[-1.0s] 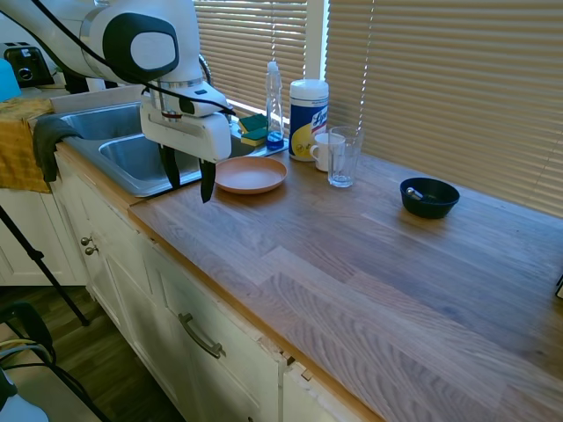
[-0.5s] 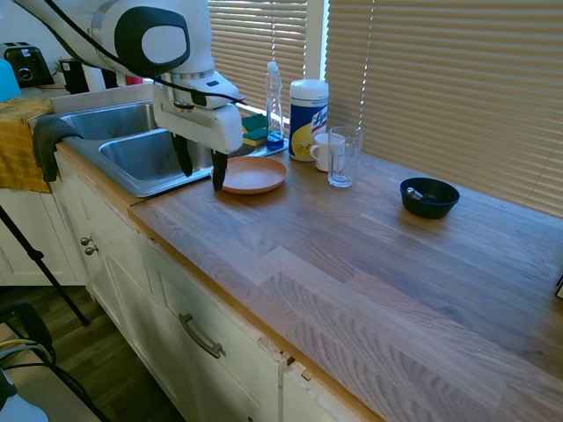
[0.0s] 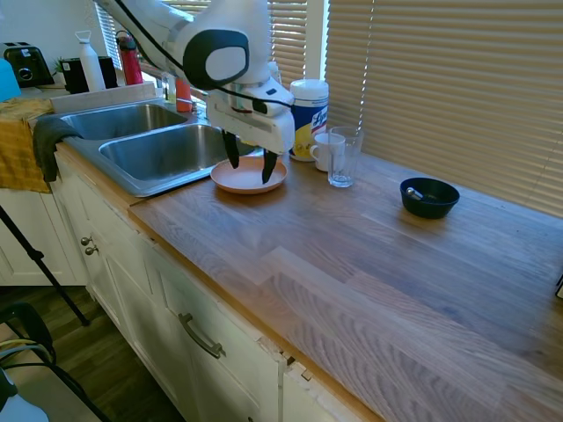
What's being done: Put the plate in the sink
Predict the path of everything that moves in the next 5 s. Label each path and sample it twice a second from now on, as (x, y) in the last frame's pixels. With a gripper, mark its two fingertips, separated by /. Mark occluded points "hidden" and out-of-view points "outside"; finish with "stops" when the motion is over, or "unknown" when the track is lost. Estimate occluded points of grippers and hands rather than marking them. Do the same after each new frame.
orange plate: (249, 175) (249, 175) (248, 174) (246, 174) (241, 171) (238, 171) (235, 171) (229, 169) (211, 157) (190, 142) (168, 128)
gripper: (267, 179)/(239, 166) (288, 185)/(261, 172) (282, 185)/(255, 170) (277, 187)/(250, 172) (270, 187)/(255, 178) (269, 186)/(264, 183) (266, 184)/(265, 183) (260, 180)/(260, 180) (238, 147)/(238, 147) (215, 131)/(215, 131) (194, 124)/(194, 124)

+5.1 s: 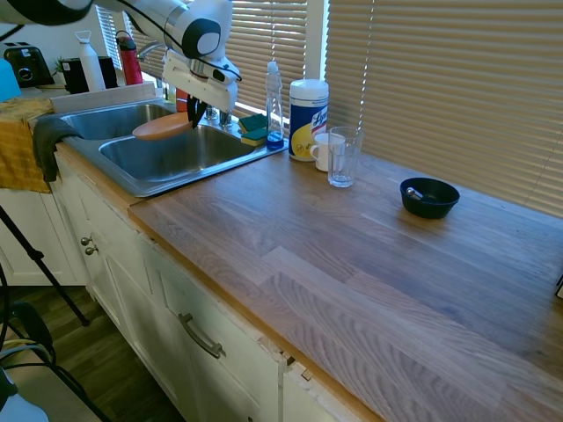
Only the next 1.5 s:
gripper: (192, 128)/(192, 128) (190, 164)/(190, 164) (189, 170)/(189, 170) (193, 166)/(187, 163)

